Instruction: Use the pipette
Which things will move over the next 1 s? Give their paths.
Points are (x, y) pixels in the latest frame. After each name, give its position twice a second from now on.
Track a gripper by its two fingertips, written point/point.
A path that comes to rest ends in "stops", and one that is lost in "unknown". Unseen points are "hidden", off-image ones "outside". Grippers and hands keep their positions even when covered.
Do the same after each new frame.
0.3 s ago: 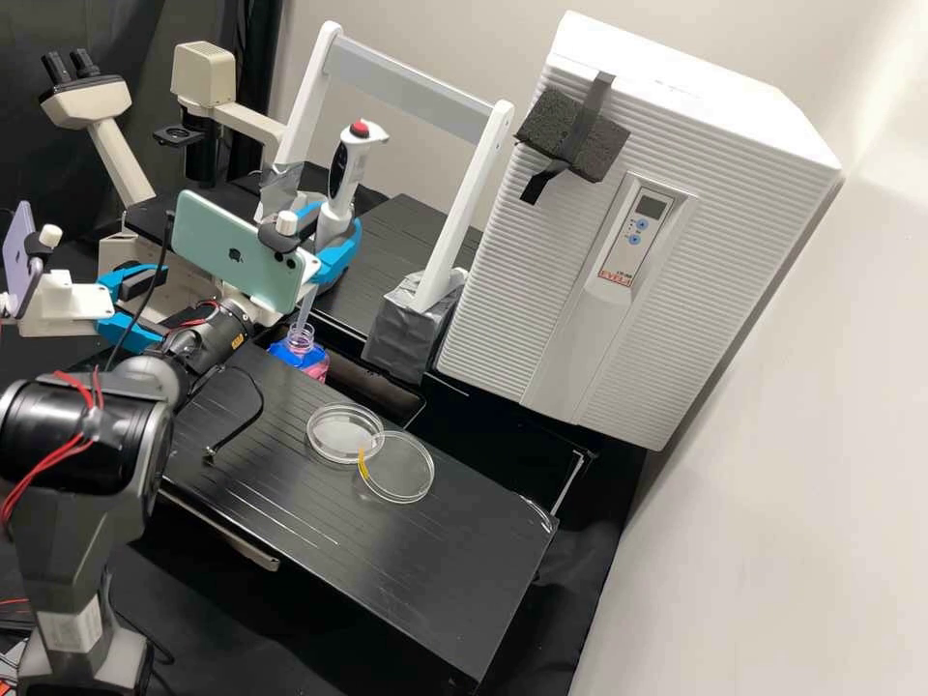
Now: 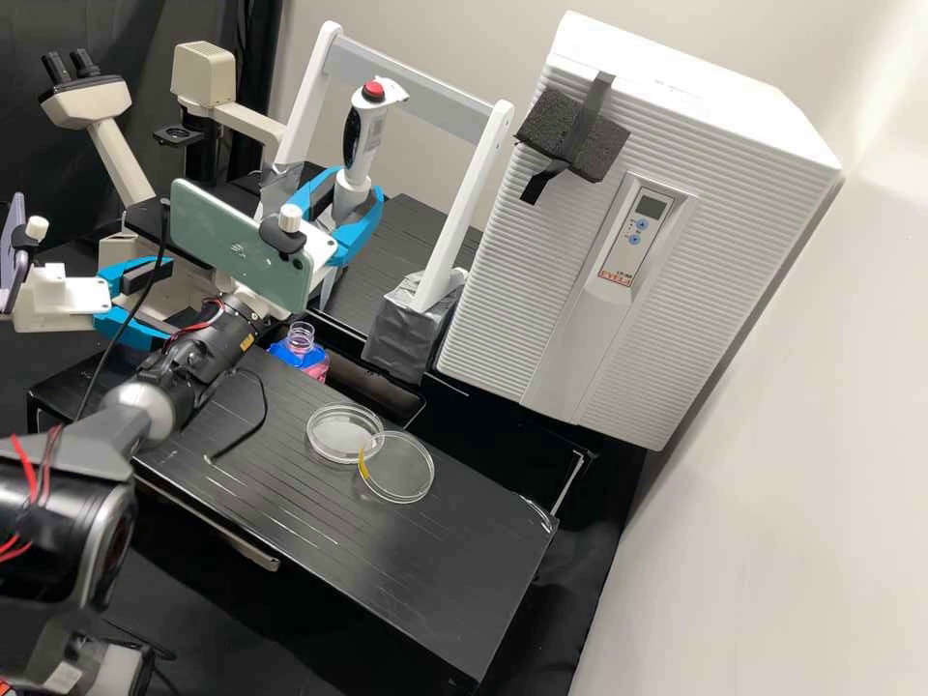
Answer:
white pipette with red button: (351, 180) (364, 232) (386, 267)
robot's left gripper: (171, 337)/(155, 265) (166, 373)/(170, 292) (171, 381)/(181, 297)
robot's right gripper: (373, 196)/(337, 174) (389, 256)/(352, 235) (410, 285)/(374, 262)

